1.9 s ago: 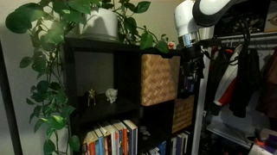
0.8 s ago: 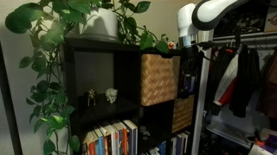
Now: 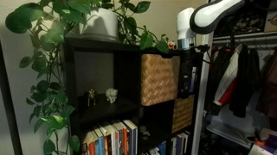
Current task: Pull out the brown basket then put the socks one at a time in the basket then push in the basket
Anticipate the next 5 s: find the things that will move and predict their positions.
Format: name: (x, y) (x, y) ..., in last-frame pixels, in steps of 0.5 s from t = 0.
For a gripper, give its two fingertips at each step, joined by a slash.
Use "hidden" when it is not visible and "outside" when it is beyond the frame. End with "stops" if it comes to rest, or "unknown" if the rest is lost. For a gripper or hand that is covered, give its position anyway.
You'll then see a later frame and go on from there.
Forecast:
gripper: (190, 78)/(186, 82) (183, 71)/(183, 76) (178, 61)/(177, 68) (177, 60)/(177, 67) (173, 54)/(173, 61) (166, 54)/(167, 61) (163, 58)/(165, 66) (165, 62)/(168, 69) (168, 64)/(172, 70) (171, 65)/(177, 70) (171, 61)/(175, 67)

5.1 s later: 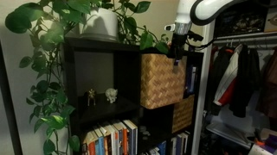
striped sock with orange end: (168, 45) (168, 45) (168, 45) (168, 45) (168, 45) (168, 45) (167, 44) (167, 41) (169, 38) (175, 45) (177, 52)
gripper: (171, 60)/(175, 65) (173, 51)/(174, 56) (174, 44)/(172, 49) (172, 40)/(168, 44) (167, 42)/(163, 46) (166, 43)/(162, 47) (164, 44)/(162, 46) (163, 39)/(162, 40) (168, 37)/(168, 38) (173, 45)/(172, 46) (176, 52)/(176, 53)

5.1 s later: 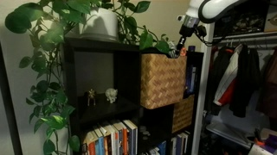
gripper: (177, 53)/(177, 54) (175, 54)/(175, 55) (176, 53)/(175, 56) (177, 47)/(175, 52) (181, 42)/(177, 46) (182, 40)/(176, 43) (178, 45)/(171, 47) (175, 46)/(170, 48) (173, 48)/(171, 49) (172, 48)/(171, 48) (174, 47)/(173, 48)

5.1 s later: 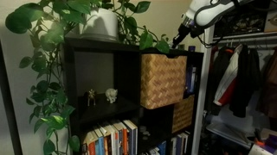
white and grey sock: (172, 45) (173, 46) (174, 52) (175, 54) (175, 55) (174, 56) stops
gripper: (174, 47)/(173, 48) (174, 48)/(173, 49) (178, 56)/(177, 56) (179, 57)/(178, 59) (180, 53)/(177, 57) (178, 54)/(175, 57) (176, 58)/(173, 59) (175, 54)/(172, 55) (175, 52)/(171, 53) (176, 57)/(174, 57) (178, 63)/(178, 63)

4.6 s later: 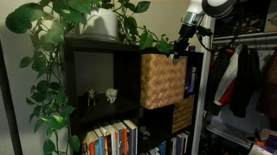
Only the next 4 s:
gripper: (176, 58)/(175, 58) (178, 64)/(178, 64) (174, 65)/(174, 65) (172, 65)/(172, 65) (169, 64)/(168, 65) (167, 64)/(167, 64) (169, 63)/(166, 64) (176, 60)/(171, 61) (180, 60)/(175, 61)

